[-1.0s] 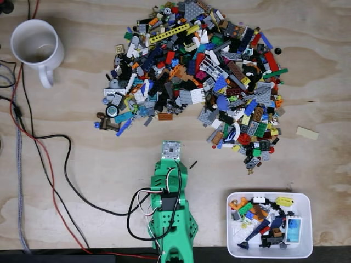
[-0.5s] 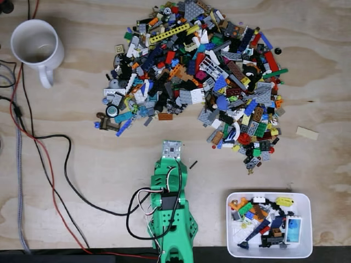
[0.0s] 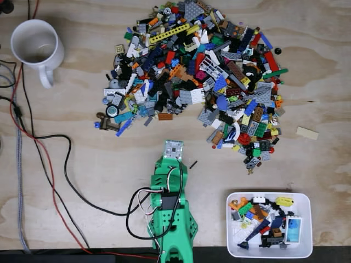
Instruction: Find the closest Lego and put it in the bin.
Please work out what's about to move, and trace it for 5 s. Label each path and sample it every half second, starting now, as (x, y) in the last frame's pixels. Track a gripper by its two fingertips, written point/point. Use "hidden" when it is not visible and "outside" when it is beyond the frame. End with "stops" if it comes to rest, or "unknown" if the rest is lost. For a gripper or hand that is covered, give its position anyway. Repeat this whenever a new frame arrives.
light brown Lego brick: (218, 138) (218, 138) hidden hidden hidden hidden hidden hidden hidden hidden (276, 224)
long gray Lego piece: (213, 135) (213, 135) hidden hidden hidden hidden hidden hidden hidden hidden (271, 210)
gripper: (170, 161)/(170, 161) (185, 150)/(188, 147) (205, 141)/(214, 135) (214, 154)/(223, 148) (214, 148)/(217, 145) (215, 144)/(217, 143) (215, 142)/(217, 141) (252, 165)/(254, 165) (264, 215)/(269, 215) (248, 174)/(249, 174) (177, 166)/(177, 166)

